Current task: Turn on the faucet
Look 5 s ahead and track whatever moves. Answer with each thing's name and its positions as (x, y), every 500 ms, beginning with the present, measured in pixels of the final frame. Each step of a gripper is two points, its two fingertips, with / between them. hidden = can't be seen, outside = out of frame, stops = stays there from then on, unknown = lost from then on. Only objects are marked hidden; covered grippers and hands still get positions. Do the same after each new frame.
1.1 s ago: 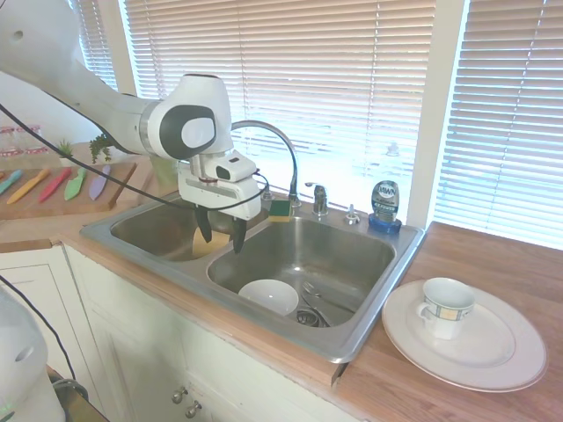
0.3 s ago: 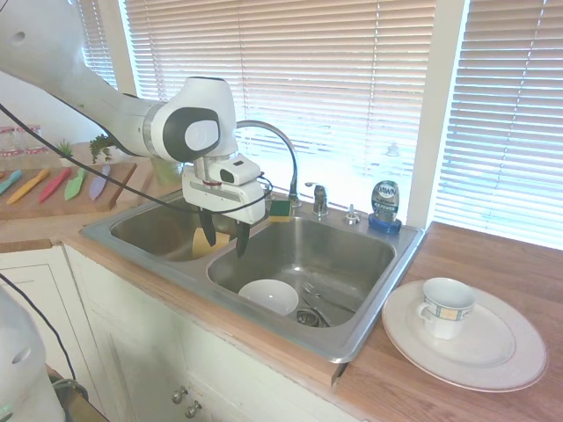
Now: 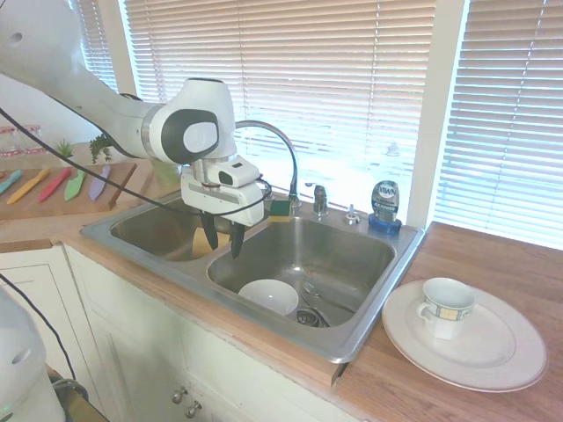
gripper: (241, 258)/(218, 248) (235, 257)/(225, 253) (240, 246)/(240, 246) (282, 223)/(282, 223) (303, 208)/(303, 208) (314, 202)/(314, 202) (321, 189)/(321, 189) (317, 174)/(317, 174) (313, 185)/(313, 185) (300, 221)/(300, 221) (284, 229)/(284, 229)

